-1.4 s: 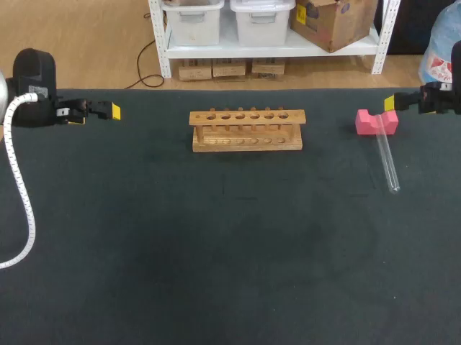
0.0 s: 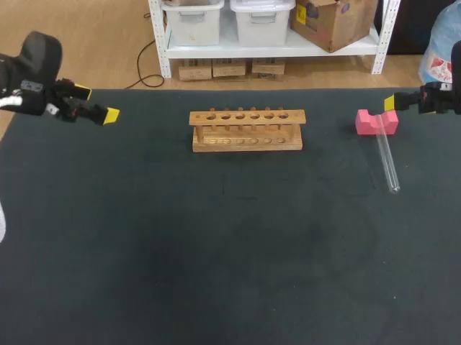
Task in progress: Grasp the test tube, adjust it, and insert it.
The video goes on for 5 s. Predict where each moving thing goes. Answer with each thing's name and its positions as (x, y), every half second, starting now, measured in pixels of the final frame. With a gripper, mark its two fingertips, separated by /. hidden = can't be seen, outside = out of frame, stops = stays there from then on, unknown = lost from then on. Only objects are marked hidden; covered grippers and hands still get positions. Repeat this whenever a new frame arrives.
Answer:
robot's left gripper: (89, 95)/(115, 114) (88, 102)/(100, 132) (107, 103)/(116, 134) (117, 103)/(121, 132) stops
robot's right gripper: (387, 107)/(419, 110) (387, 107)/(419, 110) (387, 107)/(419, 110) (387, 107)/(419, 110) (388, 109)/(420, 104) (369, 116)/(405, 116) (366, 127)/(407, 123) (363, 140)/(404, 135) (362, 142)/(403, 139) (364, 141)/(405, 139) (368, 145)/(408, 140)

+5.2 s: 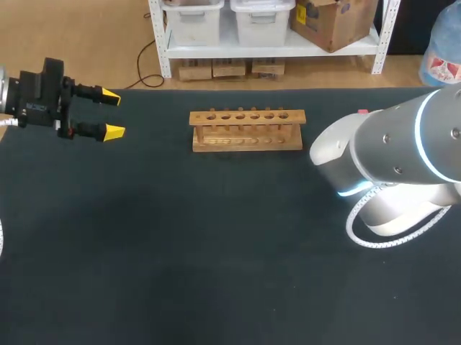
clear glass test tube: hidden hidden (387, 154) (387, 154) (387, 153) (388, 150) (389, 146) (380, 143) (350, 145) (317, 148) (296, 148)
robot's right gripper: (368, 146)/(409, 141) (373, 148)/(401, 144) (372, 146)/(396, 143) (375, 153)/(398, 150) (380, 150)/(392, 148) (384, 149)/(393, 148) (382, 144)/(391, 144) (373, 139)/(383, 139) (344, 137)/(354, 138) (302, 144)/(312, 144) (276, 149)/(286, 148)

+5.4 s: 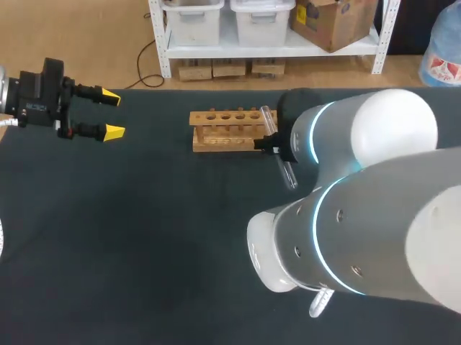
clear glass test tube: (279, 148) (276, 151) (273, 154) (269, 157) (269, 156) (272, 148) (278, 125) (281, 118) (279, 125) (275, 135) (272, 142)
robot's right gripper: (271, 144)/(280, 143) (266, 144)/(275, 144) (264, 150)/(273, 149) (263, 154)/(272, 153) (263, 155)/(272, 155) (266, 146)/(275, 145) (272, 126)/(281, 126) (279, 102)/(288, 102) (272, 125)/(281, 124) (267, 137)/(276, 136) (266, 141)/(275, 140)

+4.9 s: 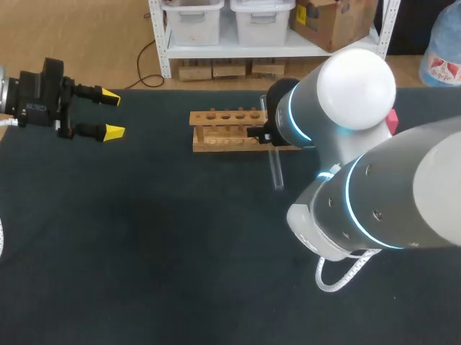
clear glass test tube: (272, 142) (272, 139) (273, 121) (274, 93) (276, 65) (271, 66) (268, 67) (271, 66) (277, 68) (277, 70) (275, 73)
robot's right gripper: (266, 140)/(275, 139) (266, 140)/(275, 139) (271, 113)/(280, 114) (270, 73)/(280, 73) (269, 59)/(278, 59) (266, 54)/(275, 52) (259, 63)/(267, 61) (262, 62)/(271, 60) (271, 63)/(279, 61) (271, 66)/(279, 64) (269, 68)/(277, 66)

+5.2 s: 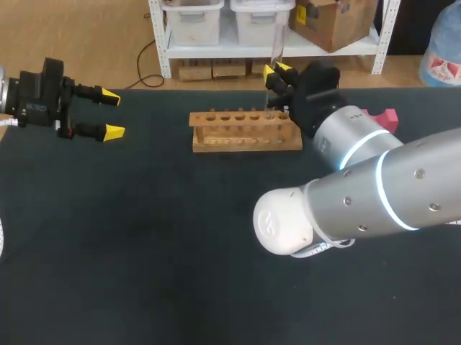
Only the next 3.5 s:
clear glass test tube: (274, 74) (274, 75) (275, 83) (275, 90) (273, 94) (272, 96) (271, 100) (270, 103)
robot's right gripper: (267, 69)/(276, 67) (267, 71)/(276, 69) (267, 78)/(275, 76) (268, 85)/(276, 83) (266, 87)/(274, 86) (265, 91)/(273, 89) (265, 94)/(273, 93) (259, 94)/(277, 92)

